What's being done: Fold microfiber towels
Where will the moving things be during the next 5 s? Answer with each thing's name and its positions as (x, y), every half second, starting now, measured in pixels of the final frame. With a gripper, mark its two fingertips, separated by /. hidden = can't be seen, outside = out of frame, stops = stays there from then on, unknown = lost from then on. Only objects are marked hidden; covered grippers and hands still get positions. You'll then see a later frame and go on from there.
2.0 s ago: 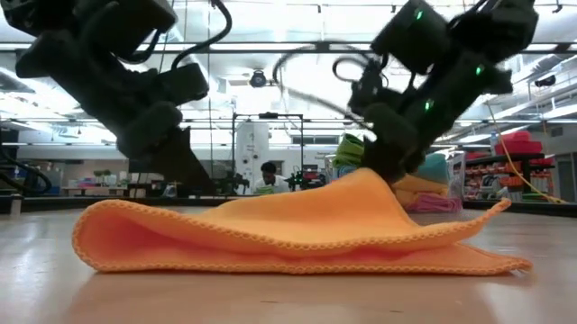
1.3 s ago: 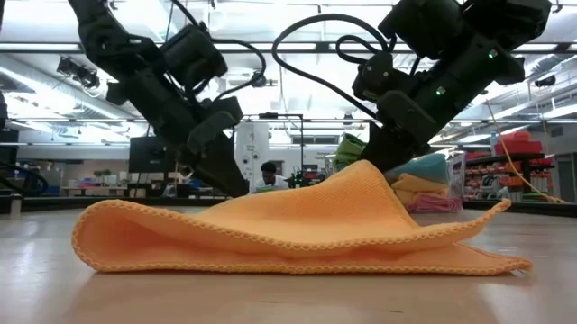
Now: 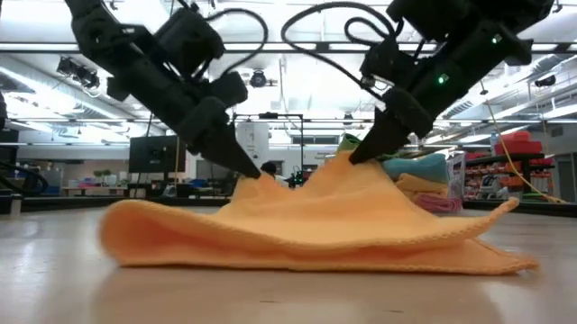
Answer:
orange microfiber towel: (316, 223) (325, 211) (325, 210) (325, 208) (323, 206) (322, 203) (329, 214) (331, 215) (334, 216) (334, 217) (338, 226)
robot's left gripper: (258, 178)/(259, 177) (263, 145)/(263, 145) (262, 141)/(262, 142) (259, 139)/(259, 139) (253, 136)/(252, 136) (238, 136)/(237, 135) (232, 165)/(230, 164) (225, 161)/(224, 161) (221, 163)/(219, 163) (213, 145)/(211, 144) (218, 182)/(216, 181)
robot's right gripper: (353, 161)/(353, 161) (354, 148)/(354, 148) (355, 148)/(355, 148) (362, 154)/(362, 154) (369, 161)/(369, 160) (379, 152)/(378, 152) (411, 168)/(410, 167) (430, 167)/(429, 166) (445, 171)/(424, 168) (453, 172)/(414, 165) (460, 175)/(424, 168)

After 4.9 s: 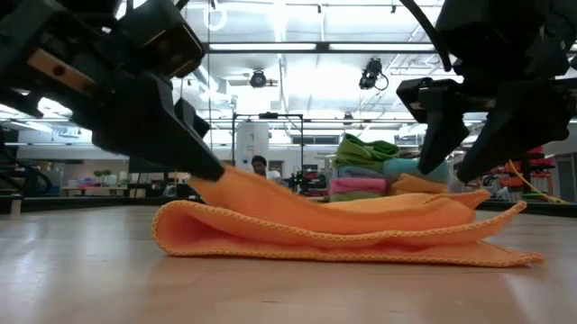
orange microfiber towel: (337, 226) (339, 225) (338, 226) (338, 227) (339, 228) (343, 221) (348, 215) (352, 226) stops
robot's left gripper: (218, 174)/(217, 173) (235, 155)/(234, 154) (229, 165)/(228, 164) (228, 167)/(227, 166) (222, 178)/(220, 177) (220, 177)/(219, 176) (194, 164)/(192, 163) (207, 165)/(191, 159) (249, 139)/(240, 126) (248, 190)/(242, 188) (198, 165)/(162, 178)
robot's right gripper: (460, 177)/(422, 170) (463, 174)/(427, 169) (468, 159)/(426, 154) (456, 197)/(412, 182) (437, 229)/(419, 218) (427, 163)/(419, 161) (483, 155)/(468, 154) (526, 174)/(474, 171) (446, 125)/(416, 133) (418, 187)/(405, 187) (422, 186)/(408, 186)

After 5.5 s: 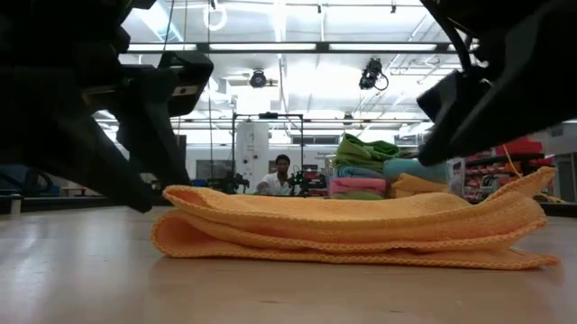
orange microfiber towel: (352, 229) (349, 225) (346, 222) (343, 220) (344, 219) (345, 218) (347, 197) (358, 172) (376, 157) (382, 165) (398, 172)
robot's left gripper: (183, 192)/(147, 208) (196, 139)/(168, 146) (187, 150)/(162, 154) (238, 173)/(221, 186) (256, 199)/(223, 239) (253, 224)/(243, 237) (251, 207)/(249, 208) (247, 110)/(242, 109) (286, 113)/(284, 112) (300, 124)/(298, 123) (329, 135)/(328, 134)
robot's right gripper: (455, 150)/(422, 160) (469, 238)/(441, 226) (435, 222)/(412, 204) (443, 141)/(423, 137) (444, 143)/(418, 143) (422, 87)/(391, 95) (363, 163)/(363, 158) (341, 150)/(336, 137) (322, 185)/(315, 171) (391, 187)/(386, 176) (438, 232)/(425, 219)

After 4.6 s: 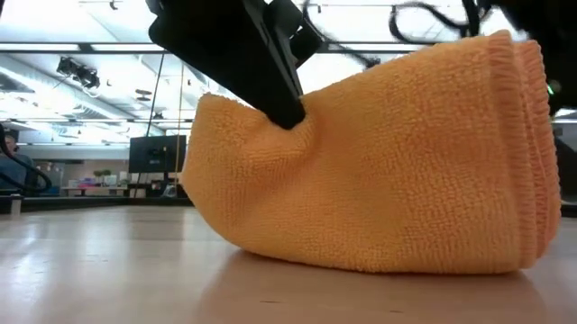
orange microfiber towel: (383, 167) (401, 174) (401, 179) (399, 187) (393, 200) (393, 208) (389, 216) (389, 217) (387, 222) (391, 224) (400, 224)
robot's left gripper: (301, 124)/(298, 123) (338, 135)/(337, 134) (352, 143)/(351, 142) (356, 152)/(356, 152) (356, 154)/(354, 155) (355, 134)/(343, 132) (350, 211)/(346, 221) (354, 209)/(350, 219) (350, 212)/(348, 221) (348, 210)/(344, 219) (354, 176)/(349, 177)
robot's right gripper: (412, 210)/(405, 197) (439, 233)/(425, 220) (444, 243)/(429, 227) (447, 243)/(431, 227) (446, 242)/(430, 227) (447, 236)/(431, 221) (466, 232)/(446, 218) (458, 98)/(435, 107) (441, 190)/(424, 187) (479, 245)/(457, 235) (509, 132)/(462, 133)

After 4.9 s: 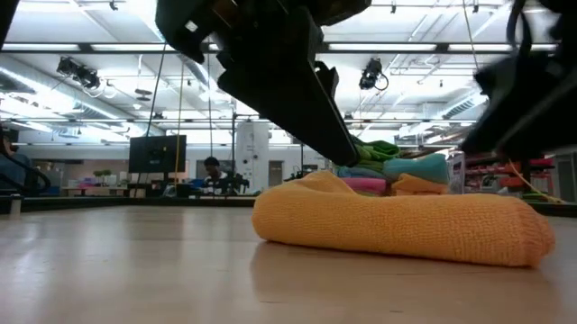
orange microfiber towel: (400, 223) (396, 224) (388, 221) (383, 217) (392, 193) (393, 176) (392, 170) (395, 168) (402, 169) stops
robot's left gripper: (357, 163)/(350, 160) (340, 211)/(340, 217) (336, 234)/(336, 243) (337, 234)/(335, 245) (346, 169)/(344, 167) (360, 143)/(375, 149) (354, 188)/(366, 211) (351, 206)/(355, 210) (353, 211)/(356, 211) (357, 207)/(360, 206) (353, 209)/(356, 209)
robot's right gripper: (496, 158)/(463, 155) (550, 220)/(433, 163) (487, 258)/(418, 184) (457, 242)/(421, 203) (456, 197)/(453, 194) (444, 135)/(442, 135) (434, 135)/(432, 134) (455, 119)/(424, 119) (420, 70)/(397, 96) (382, 177)/(375, 167) (396, 169)/(390, 167)

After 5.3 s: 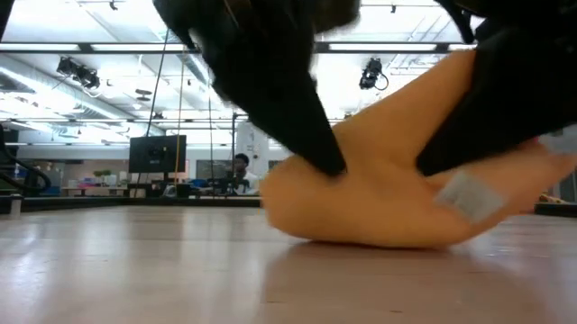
orange microfiber towel: (413, 165) (435, 106) (415, 84) (420, 99) (421, 127) (419, 138) (422, 147) stops
robot's left gripper: (339, 184)/(343, 182) (323, 132)/(323, 135) (325, 143)/(326, 148) (310, 156)/(308, 162) (310, 158)/(307, 164) (304, 161)/(301, 168) (305, 162)/(303, 168) (304, 162)/(302, 169) (306, 162)/(303, 168) (324, 107)/(322, 107) (394, 51)/(394, 50)
robot's right gripper: (417, 168)/(414, 167) (448, 95)/(446, 95) (413, 73)/(413, 73) (422, 88)/(422, 87) (418, 115)/(418, 114) (413, 130)/(412, 129) (419, 153)/(415, 149) (421, 154)/(412, 143) (403, 111)/(405, 104) (387, 78)/(389, 85) (424, 15)/(412, 33)

